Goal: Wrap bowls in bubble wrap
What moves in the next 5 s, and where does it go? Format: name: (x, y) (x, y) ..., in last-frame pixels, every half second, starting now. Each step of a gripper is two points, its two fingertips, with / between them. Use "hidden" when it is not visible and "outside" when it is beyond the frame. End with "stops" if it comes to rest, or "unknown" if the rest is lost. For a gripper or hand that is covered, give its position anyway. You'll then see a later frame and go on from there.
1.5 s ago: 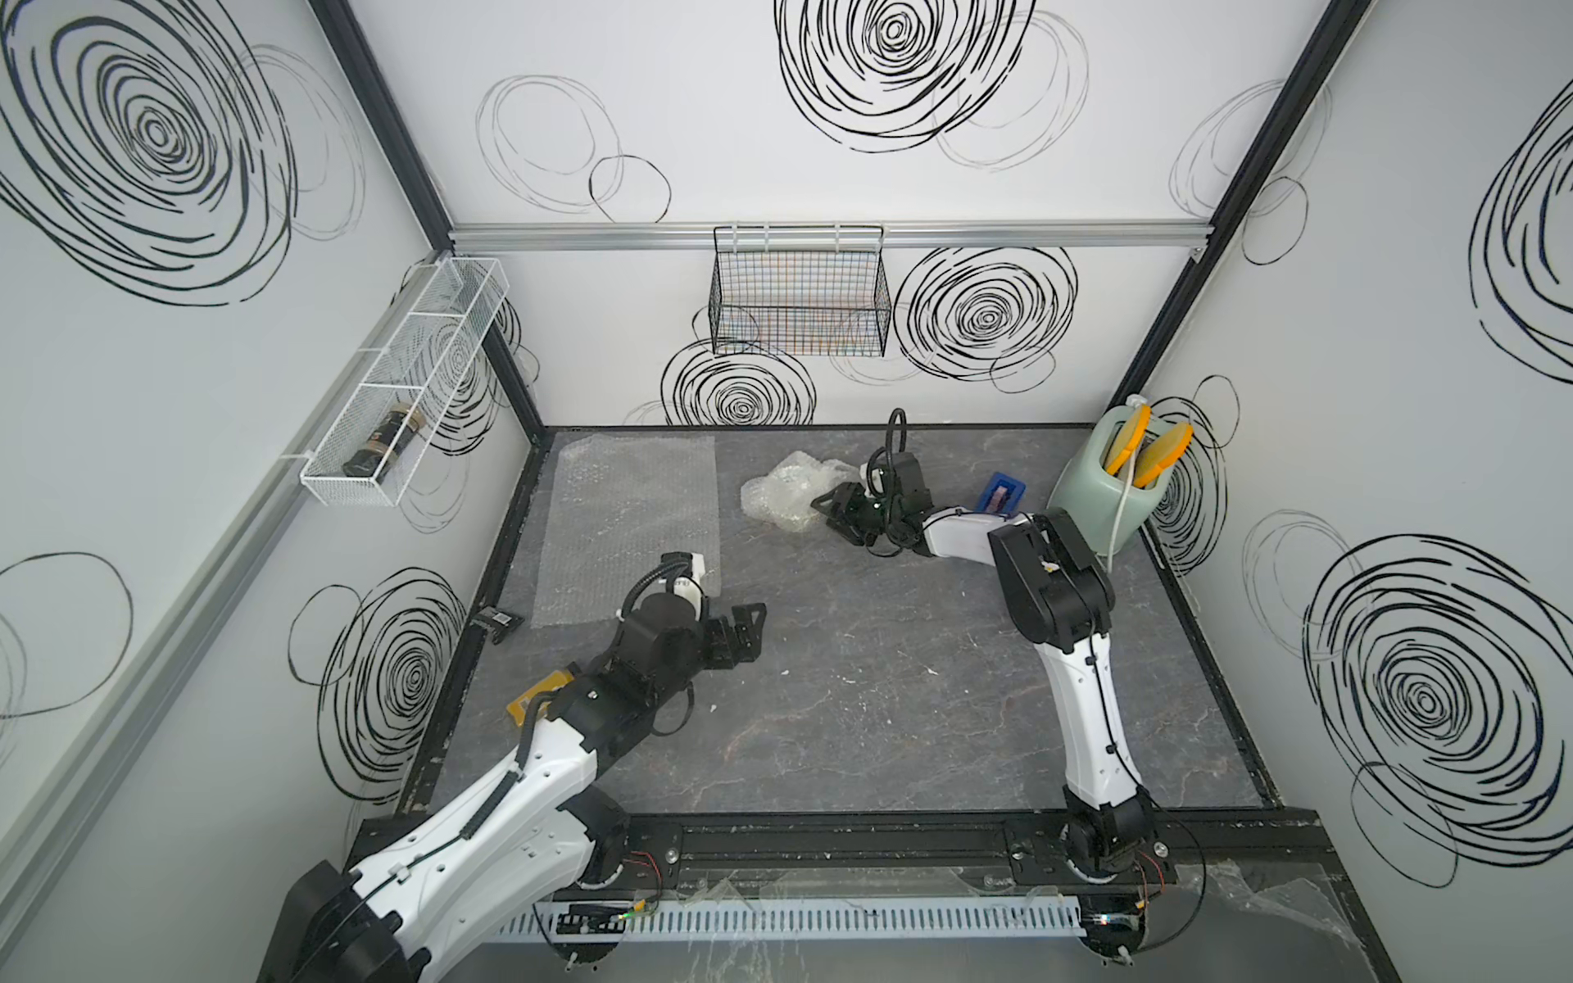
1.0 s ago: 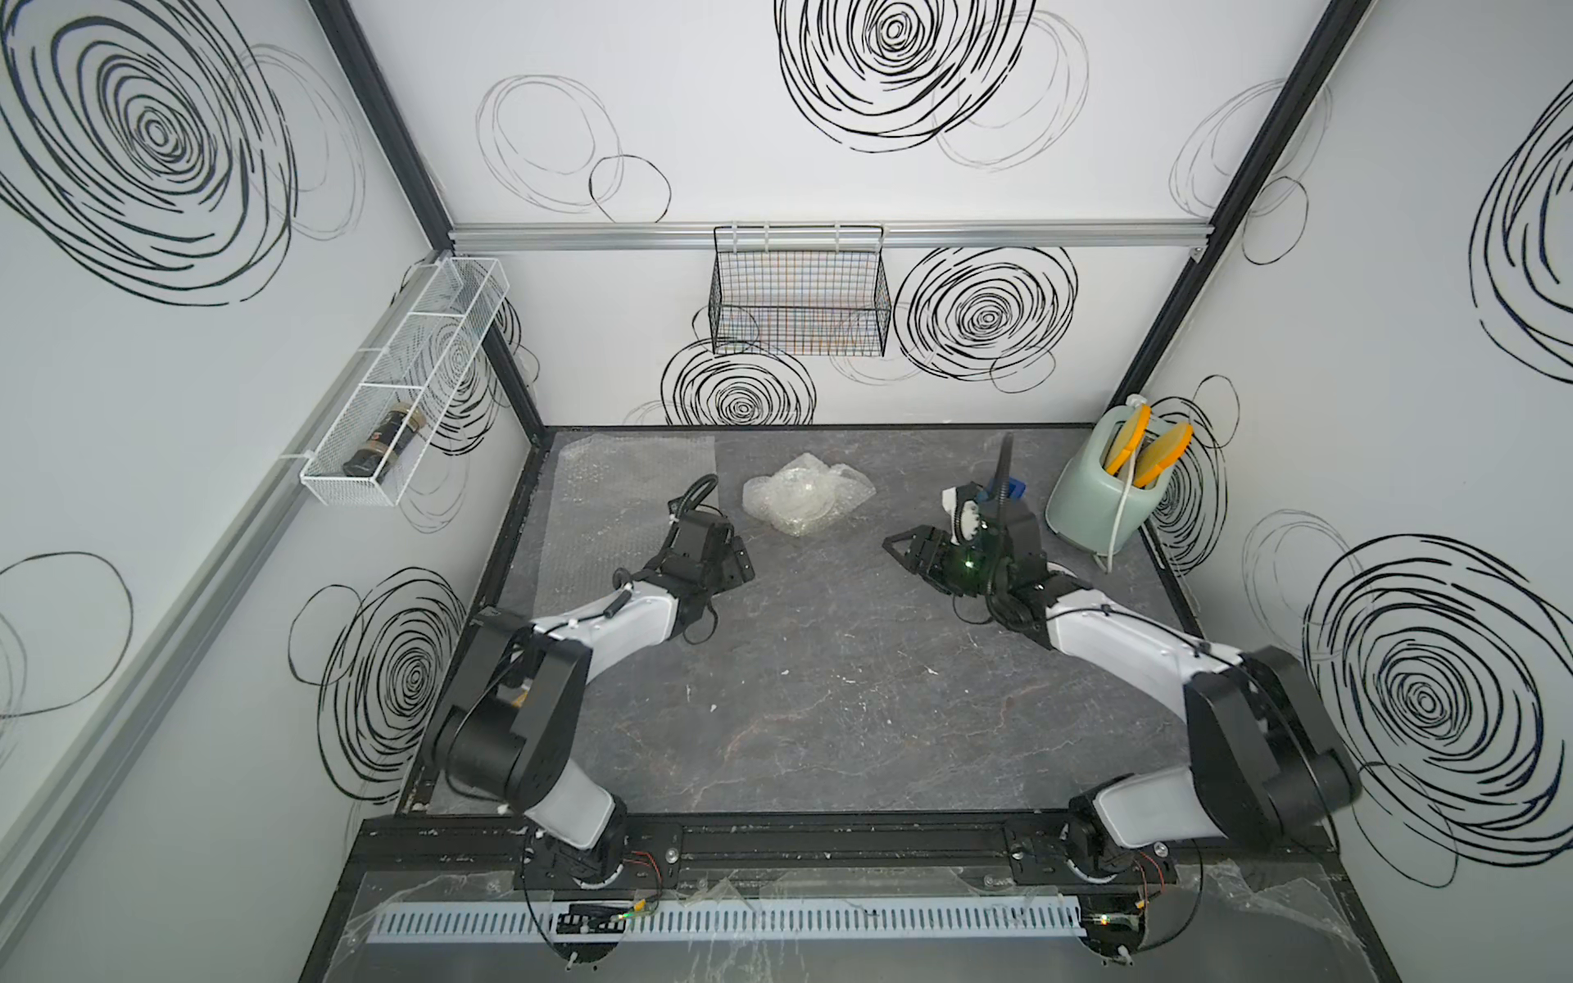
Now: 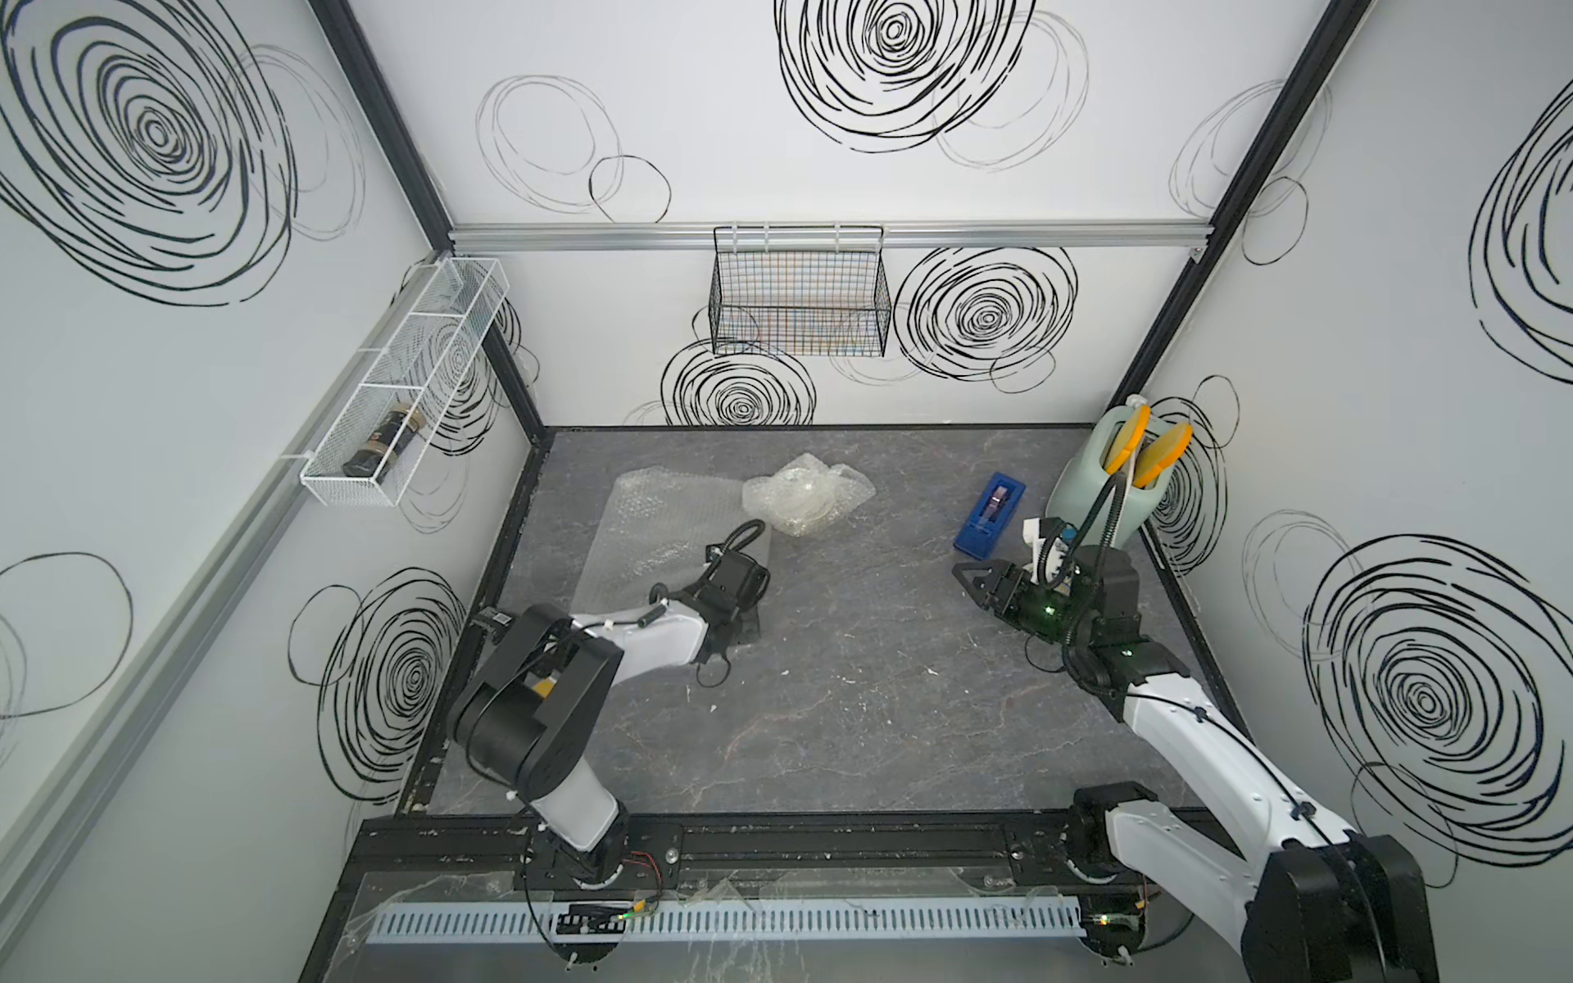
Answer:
bubble wrap sheet: (664, 555) (712, 601) (760, 647) (813, 636) (829, 636) stops
blue and yellow patterned bowl: hidden hidden (1050, 595) (1050, 595) hidden hidden (1050, 595) (1046, 595) (955, 600) (828, 607) (826, 619)
robot's left gripper: (730, 622)/(732, 621) (812, 750)/(814, 751) (762, 744)/(792, 756) (703, 705)/(757, 705) (693, 701)/(748, 698) (704, 669)/(758, 664) (700, 666)/(754, 661) (699, 669)/(752, 664) (695, 664)/(748, 657) (684, 659)/(735, 647) (684, 658)/(735, 646)
robot's right gripper: (954, 569)/(973, 581) (946, 578)/(964, 590) (855, 614)/(872, 618) (878, 644)/(895, 648) (899, 660)/(921, 666) (1033, 566)/(1063, 590) (1075, 609)/(1100, 641) (1054, 615)/(1063, 627) (998, 595)/(1001, 598) (855, 611)/(859, 611) (845, 627)/(864, 631)

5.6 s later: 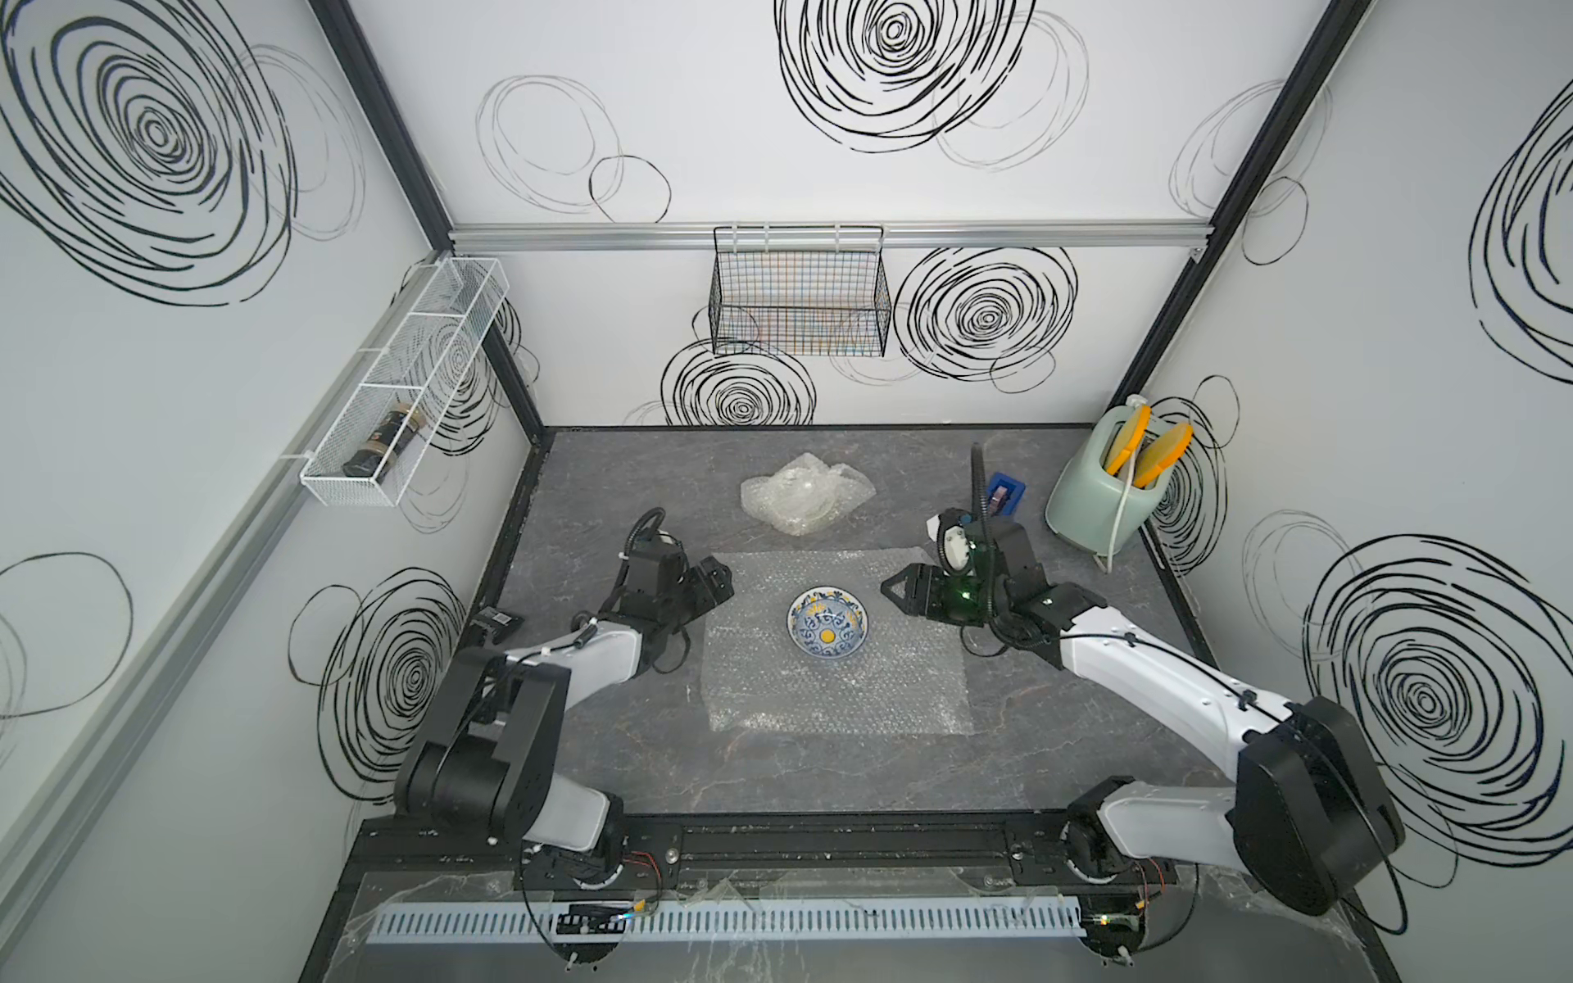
bubble wrap sheet: (836, 641) (836, 641) (836, 641) (848, 645) (864, 654) stops
robot's left gripper: (686, 597)/(728, 572) (704, 565)/(732, 549) (729, 554)/(731, 553) (824, 587)/(825, 587) (859, 656)/(860, 656) (855, 654)/(857, 655) (833, 644)/(869, 656) (745, 606)/(800, 604) (772, 632)/(824, 640) stops
robot's right gripper: (882, 587)/(910, 594) (911, 590)/(937, 597) (919, 602)/(945, 610) (926, 599)/(951, 608) (892, 603)/(916, 612) (851, 604)/(861, 606) (825, 627)/(833, 628) (824, 621)/(833, 622) (826, 616)/(840, 617) (909, 535)/(940, 543) (908, 561)/(935, 570)

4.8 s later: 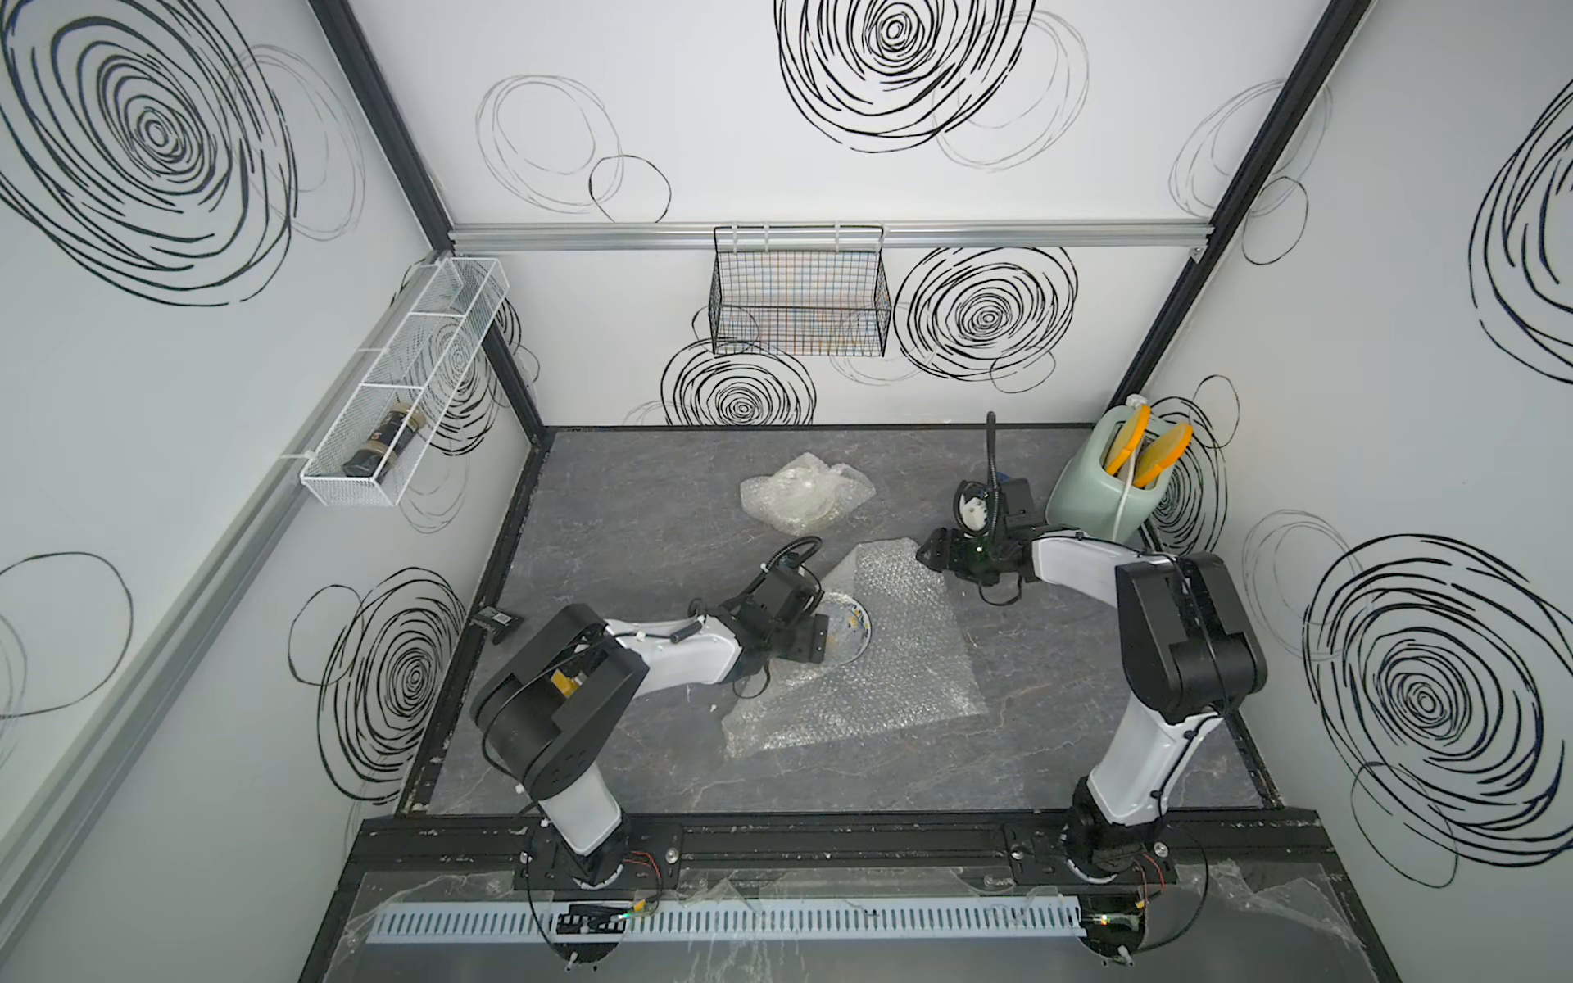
bubble wrap sheet: (863, 654) (863, 654) (849, 664) (836, 673) stops
robot's right gripper: (917, 556)/(950, 566) (902, 563)/(909, 565) (826, 618)/(829, 617) (821, 642)/(825, 640) (820, 644)/(825, 641) (820, 641)/(836, 631) (851, 597)/(884, 589) (823, 624)/(858, 609) (816, 634)/(851, 612) (827, 634)/(857, 603) (777, 785)/(780, 732)

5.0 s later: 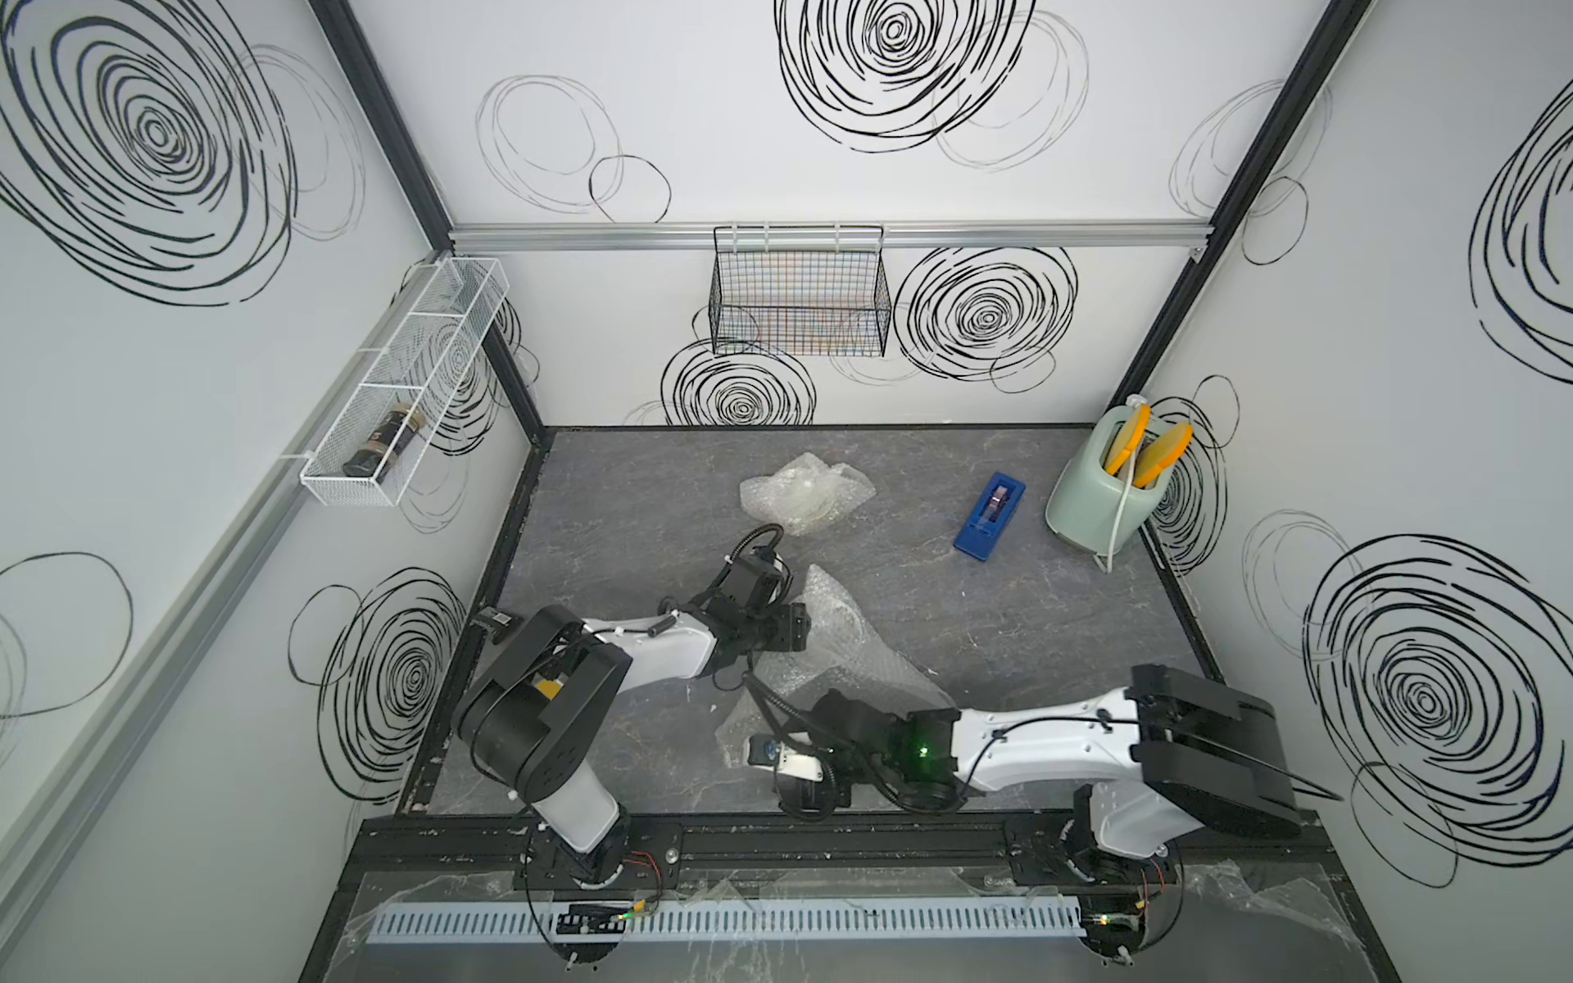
bubble wrap sheet: (833, 678) (833, 678) (838, 661) (831, 641) (823, 622) stops
robot's right gripper: (777, 785)/(780, 732) (758, 755)/(759, 717) (781, 736)/(782, 732) (829, 653)/(830, 650) (834, 608)/(836, 607) (822, 614)/(824, 613) (823, 616)/(824, 615) (822, 617)/(824, 617) (822, 619)/(824, 619) (820, 623)/(830, 619) (820, 591)/(823, 589)

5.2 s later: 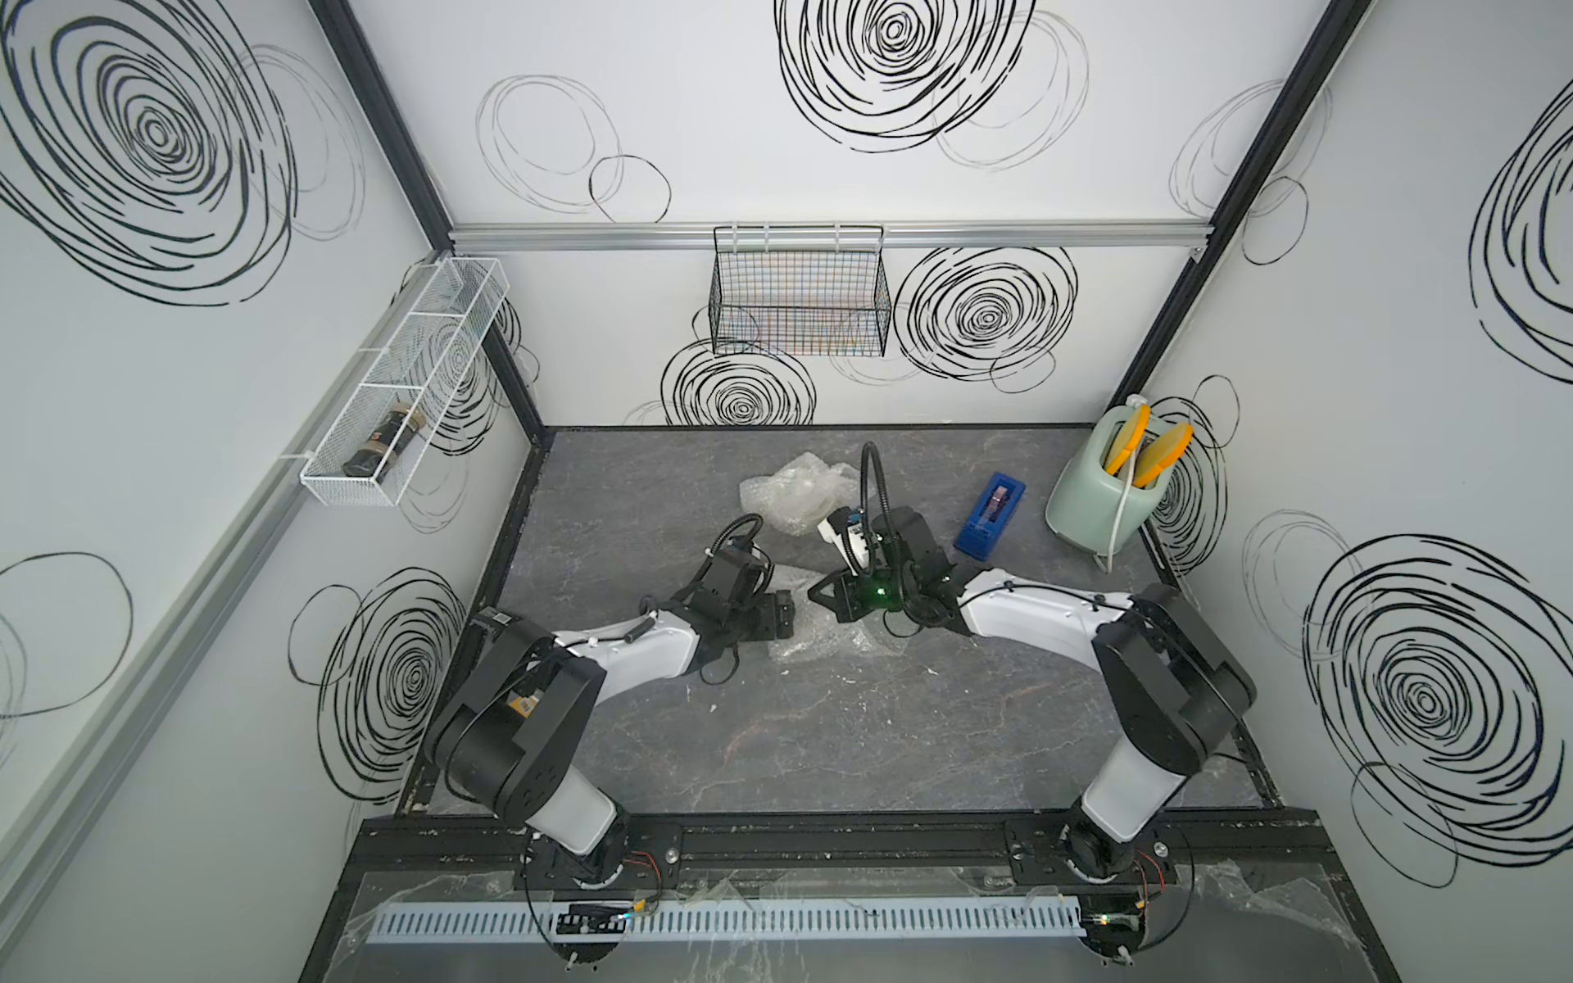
robot's right gripper: (811, 593)/(812, 593) (805, 606)/(807, 605) (805, 605)/(810, 604) (899, 574)/(923, 573) (928, 608)/(953, 614) (912, 579)/(938, 584) (906, 577)/(909, 578) (842, 584)/(844, 583) (798, 606)/(800, 604) stops

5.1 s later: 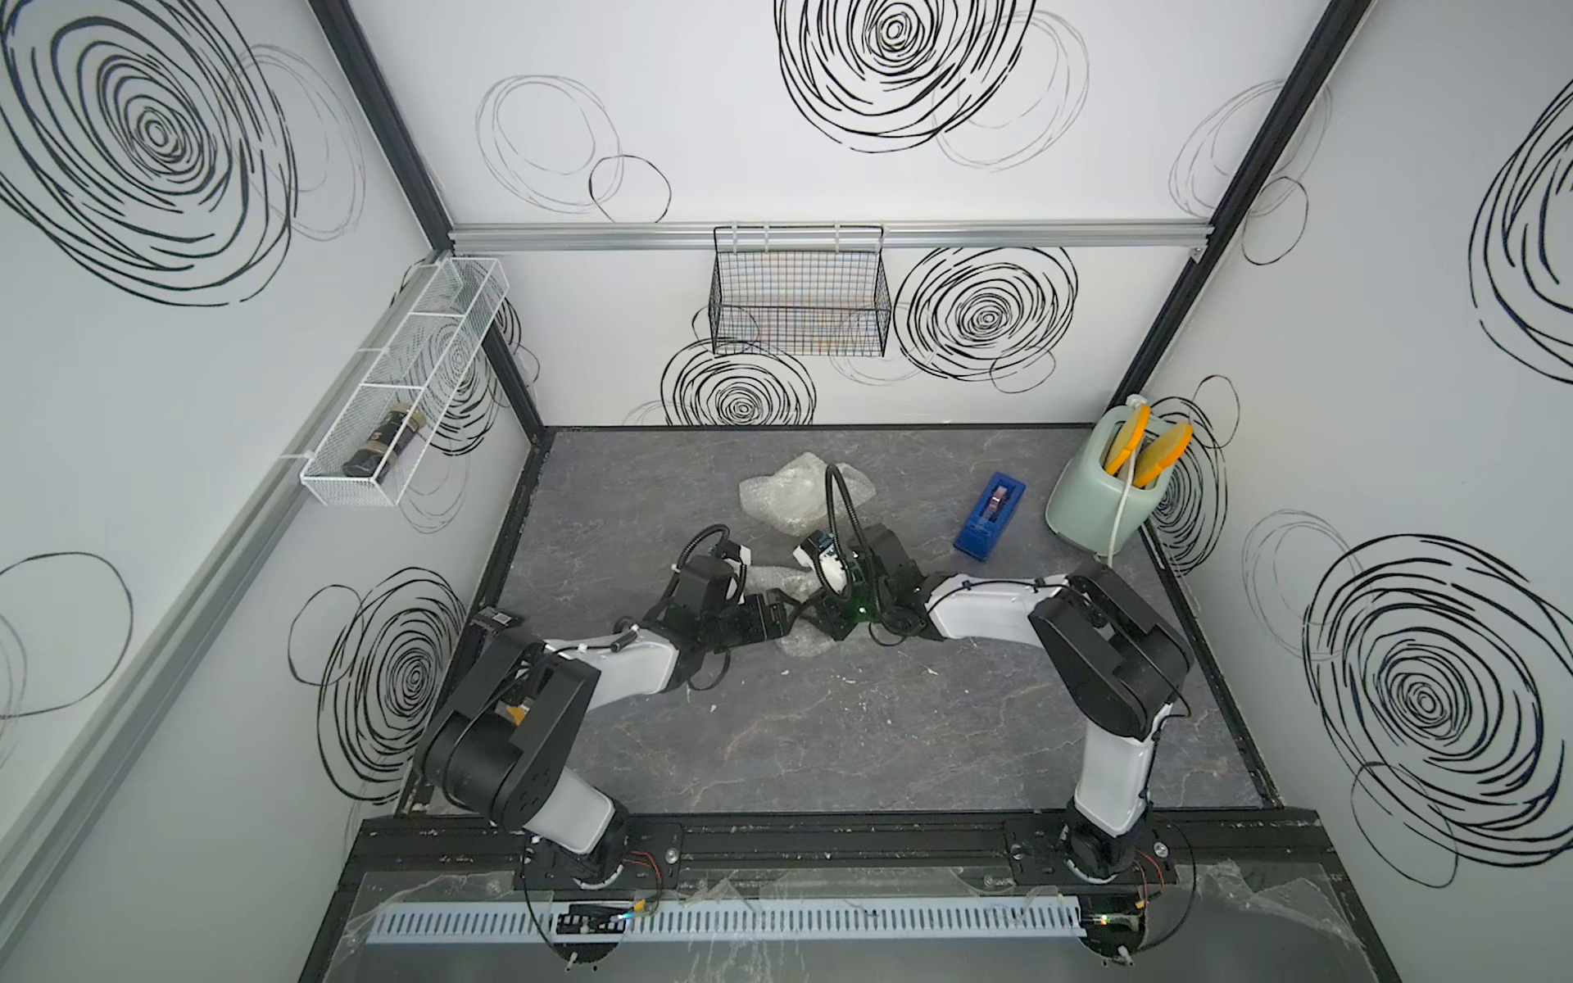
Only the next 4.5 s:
robot's right gripper: (795, 616)/(803, 608) (795, 626)/(808, 611) (821, 602)/(829, 595) (791, 619)/(797, 614) (790, 620)/(797, 615) (792, 620)/(798, 615) (816, 597)/(828, 587) (974, 516)/(992, 523) (995, 513)/(1003, 528) (989, 518)/(996, 533)

